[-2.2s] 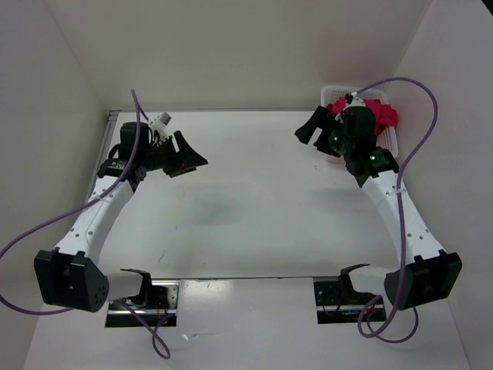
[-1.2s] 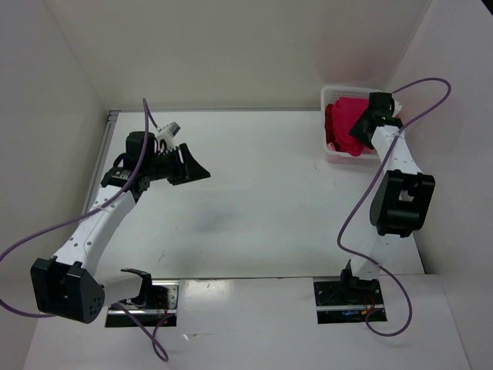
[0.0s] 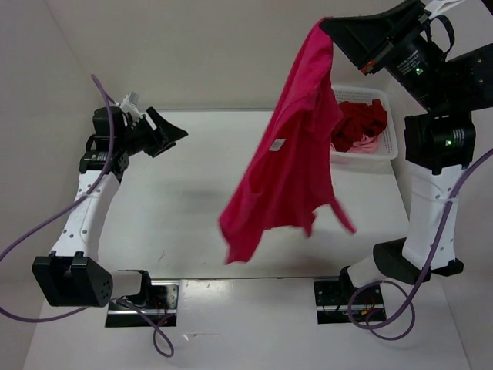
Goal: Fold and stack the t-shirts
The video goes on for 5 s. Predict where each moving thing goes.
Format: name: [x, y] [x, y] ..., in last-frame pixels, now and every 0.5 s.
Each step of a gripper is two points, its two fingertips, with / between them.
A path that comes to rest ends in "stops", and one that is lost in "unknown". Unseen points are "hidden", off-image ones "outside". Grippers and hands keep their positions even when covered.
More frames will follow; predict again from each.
magenta t-shirt: [290, 158] [246, 183] [235, 194] [224, 205] [224, 205] [222, 190] [224, 139] [238, 149] [235, 180] [235, 175] [235, 174]
robot's left gripper: [176, 142]/[187, 133] [162, 138]/[173, 128] [163, 197]/[177, 186] [165, 225]/[177, 211] [170, 232]/[177, 224] [178, 202]/[178, 202] [150, 109]/[150, 109] [140, 90]/[140, 90] [172, 130]/[185, 119] [164, 169]/[168, 166] [176, 217]/[185, 210]
robot's right gripper: [321, 19]/[321, 19] [276, 126]/[277, 127] [249, 174]/[249, 174] [211, 218]/[225, 216] [216, 213]/[216, 213] [245, 160]/[245, 160] [282, 99]/[282, 99] [304, 56]/[304, 56] [278, 103]/[286, 107] [296, 142]/[296, 142] [299, 197]/[310, 204]

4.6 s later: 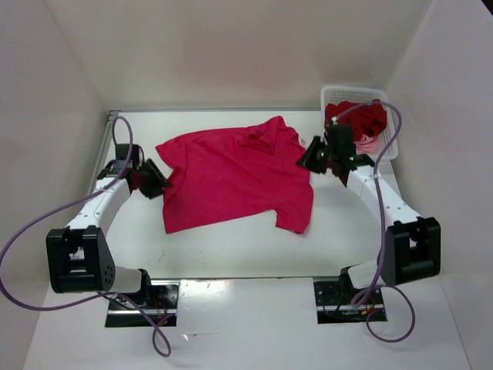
magenta t-shirt: [235, 174] [235, 174] [235, 174] [232, 174] [232, 173] [232, 173] [232, 172] [233, 169] [227, 168] stops
robot's left gripper: [166, 190]/[172, 185] [176, 220]/[185, 213] [174, 215]/[176, 213] [155, 193]/[158, 189] [149, 197]/[158, 188] [157, 224]/[163, 215] [163, 228]/[166, 220] [146, 189]/[146, 189] [145, 184]/[145, 184] [149, 185]/[149, 185] [156, 186]/[156, 186]
robot's right gripper: [297, 163]/[298, 163] [300, 197]/[311, 204] [305, 201]/[312, 206] [306, 192]/[306, 192] [293, 197]/[304, 201] [299, 194]/[300, 194] [293, 188]/[297, 190] [301, 195]/[306, 197] [290, 218]/[295, 222] [279, 215]/[285, 219] [284, 214]/[288, 217]

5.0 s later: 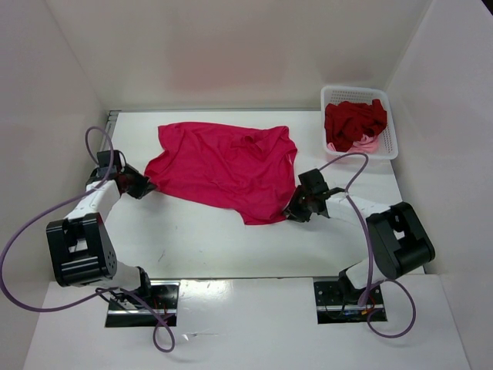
magenta t-shirt: [227, 168] [227, 168] [224, 152] [246, 141] [231, 167] [222, 94] [223, 124] [226, 151] [228, 162] stops
robot's left gripper: [156, 186]/[156, 186] [156, 185]/[156, 185] [144, 127]/[144, 127] [79, 48]/[79, 48] [134, 104]/[134, 104] [110, 63]/[110, 63] [130, 136]/[130, 136] [144, 200]/[144, 200] [146, 189]/[146, 189] [148, 181]/[148, 181] [134, 176]/[140, 168]
robot's right gripper: [284, 214]/[288, 217] [283, 216]/[283, 216] [314, 128]/[314, 128] [392, 36]/[392, 36] [308, 62]/[308, 62] [327, 20]/[327, 20] [317, 151]/[317, 151] [310, 208]/[310, 208] [302, 177]/[302, 177] [294, 143]/[294, 143] [297, 149]/[300, 150]

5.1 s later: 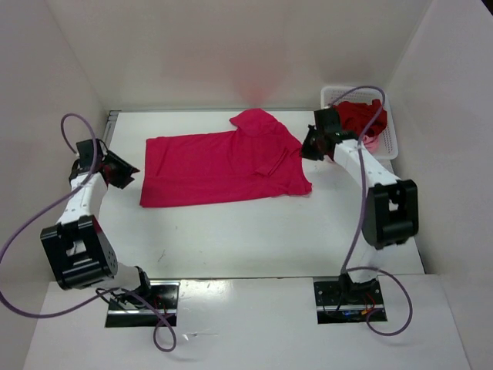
magenta t-shirt: [230, 163] [230, 163] [230, 163] [229, 162] [229, 161] [229, 162] [230, 163] [231, 164] [231, 168] [231, 168] [232, 176]
robot's left gripper: [133, 178]/[138, 171] [140, 206]/[144, 200] [144, 204]/[144, 204] [143, 201]/[143, 201] [141, 198]/[141, 198] [139, 197]/[139, 197] [138, 198]/[138, 198] [135, 196]/[135, 196] [131, 202]/[137, 193] [181, 194]/[181, 194] [170, 208]/[170, 208]
robot's right gripper: [301, 155]/[301, 155] [308, 185]/[313, 188] [303, 189]/[307, 192] [299, 184]/[306, 189] [298, 193]/[301, 195] [306, 191]/[306, 191] [316, 190]/[316, 190] [320, 195]/[320, 195] [313, 189]/[322, 193] [279, 194]/[279, 194] [283, 210]/[283, 210]

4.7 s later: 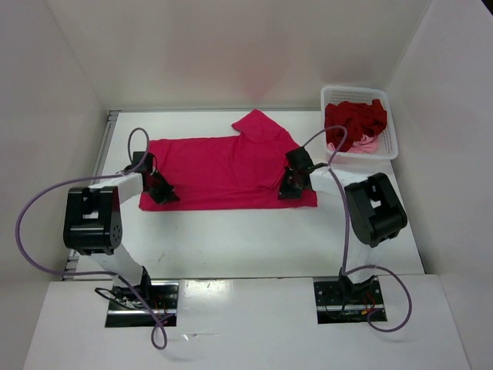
magenta t-shirt: [231, 169] [233, 182] [232, 182] [232, 182] [232, 182] [232, 182] [232, 182] [232, 182] [232, 195] [232, 203] [232, 203]
robot's left gripper: [177, 199]/[177, 199] [169, 213]/[169, 213] [181, 193]/[181, 193] [181, 196]/[181, 196] [181, 196]/[181, 196] [200, 204]/[200, 204] [198, 205]/[198, 205] [200, 209]/[200, 209] [195, 228]/[195, 228] [176, 180]/[179, 176] [145, 175]/[151, 168]
robot's right gripper: [279, 198]/[279, 198] [288, 217]/[288, 217] [270, 202]/[279, 206] [271, 198]/[271, 198] [254, 175]/[261, 178] [264, 198]/[264, 198] [252, 187]/[254, 188] [262, 206]/[262, 206] [264, 223]/[264, 223] [263, 203]/[263, 203] [255, 189]/[255, 189]

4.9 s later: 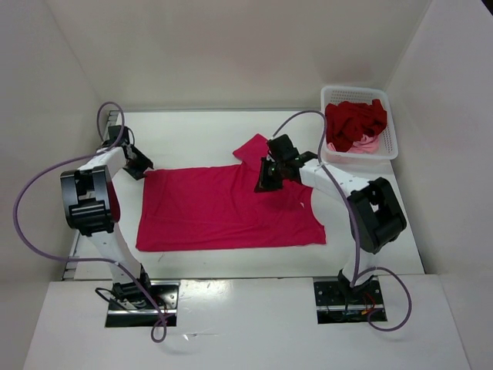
magenta t-shirt: [232, 203] [232, 203] [232, 203] [232, 203] [232, 200] [231, 200] [230, 211] stops
robot's left gripper: [147, 175]/[152, 169] [143, 174]/[148, 169] [146, 171]/[146, 171] [148, 170]/[148, 170] [146, 155]/[146, 155] [146, 162]/[146, 162] [135, 176]/[135, 176] [133, 191]/[134, 190] [159, 185]/[162, 182] [164, 195]/[167, 192] [168, 194]/[170, 192]
robot's right gripper: [256, 190]/[256, 190] [249, 175]/[252, 175] [253, 133]/[262, 135] [256, 134]/[265, 135] [264, 130]/[264, 130] [292, 150]/[292, 150] [305, 196]/[305, 196] [308, 221]/[311, 222] [269, 206]/[275, 207] [254, 203]/[267, 204] [263, 207]/[263, 207]

